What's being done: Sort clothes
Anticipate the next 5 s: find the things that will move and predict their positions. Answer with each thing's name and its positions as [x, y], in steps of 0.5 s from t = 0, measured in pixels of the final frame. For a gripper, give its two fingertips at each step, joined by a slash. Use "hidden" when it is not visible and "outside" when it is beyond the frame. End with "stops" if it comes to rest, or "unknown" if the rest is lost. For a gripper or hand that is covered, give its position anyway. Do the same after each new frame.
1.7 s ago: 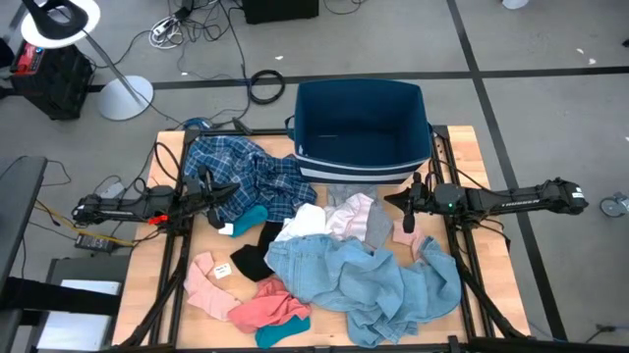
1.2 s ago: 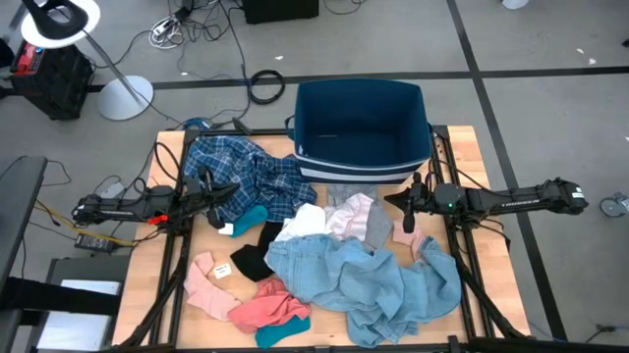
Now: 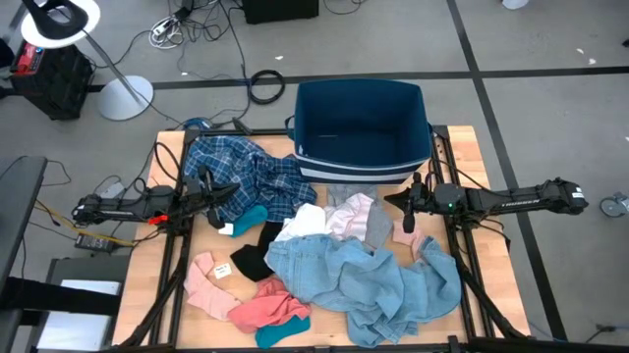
pink sock: [412, 240] [412, 240] [412, 240] [412, 240] [412, 240] [412, 240] [412, 240] [412, 240] [412, 240] [414, 234] [414, 218]
robot's right gripper: [384, 197]/[385, 197] [384, 207]/[384, 207] [384, 207]/[384, 207] [391, 204]/[391, 204] [405, 204]/[405, 204] [411, 216]/[413, 213] [406, 221]/[413, 213] [399, 232]/[405, 223] [402, 233]/[403, 231] [409, 222]/[410, 222] [414, 203]/[415, 203]

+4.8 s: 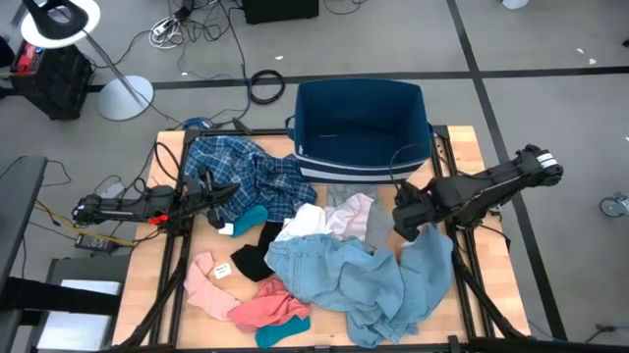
pink sock: [415, 225] [412, 208] [394, 180] [378, 135] [371, 103] [356, 148] stops
robot's right gripper: [412, 210]/[413, 209] [411, 198]/[411, 198] [399, 173]/[399, 173] [374, 105]/[374, 105] [372, 89]/[374, 88] [367, 122]/[375, 115] [367, 128]/[376, 120] [379, 163]/[388, 149] [376, 220]/[378, 198] [365, 250]/[364, 228] [346, 257]/[344, 236]

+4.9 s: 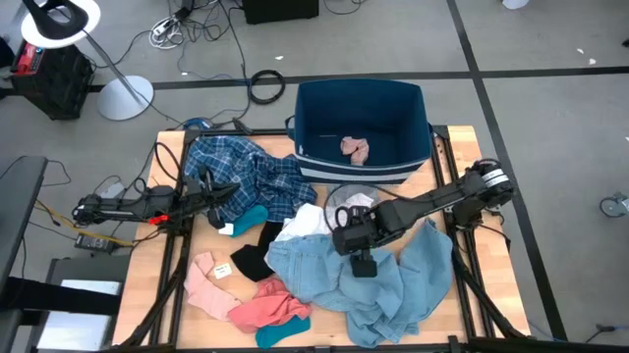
light blue denim shirt: [367, 280] [367, 280] [364, 279] [368, 268] [368, 233] [367, 193] [368, 156] [370, 160] [371, 185] [371, 195] [371, 198]
robot's right gripper: [352, 257]/[350, 236] [338, 252]/[337, 233] [333, 245]/[332, 244] [338, 216]/[338, 215] [356, 159]/[356, 158] [365, 94]/[366, 93] [389, 23]/[391, 22] [391, 49]/[393, 48] [358, 105]/[359, 104] [339, 130]/[340, 129] [332, 148]/[335, 146]

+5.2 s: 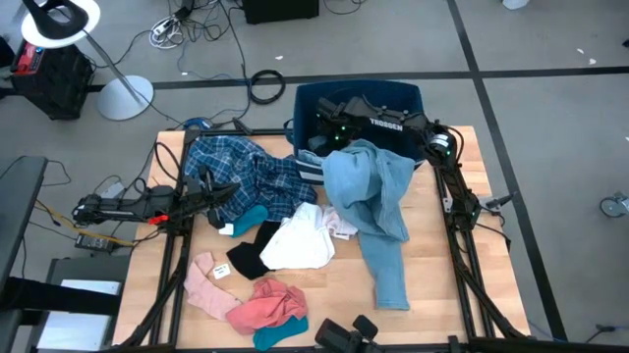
light blue denim shirt: [371, 199] [369, 197] [369, 197] [369, 197] [369, 197] [369, 197] [369, 197] [369, 197] [369, 196] [367, 188] [365, 174]
robot's right gripper: [329, 159]/[334, 155] [328, 135]/[337, 127] [358, 121]/[367, 111] [386, 176]/[394, 164] [394, 217]/[401, 205] [389, 234]/[394, 222] [391, 246]/[395, 234] [387, 237]/[392, 225] [388, 231]/[389, 230] [395, 221]/[395, 220] [394, 184]/[394, 183]

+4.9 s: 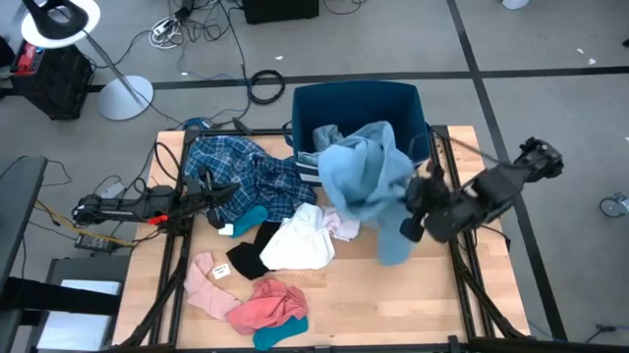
light blue denim shirt: [366, 180] [364, 147] [361, 115] [356, 128] [354, 141] stops
robot's right gripper: [394, 194]/[394, 194] [393, 123]/[394, 123] [389, 62]/[390, 61] [358, 93]/[358, 93] [350, 135]/[350, 135] [343, 147]/[343, 146] [339, 145]/[342, 142] [351, 130]/[357, 125] [370, 134]/[375, 128] [384, 156]/[388, 148] [390, 185]/[392, 175]

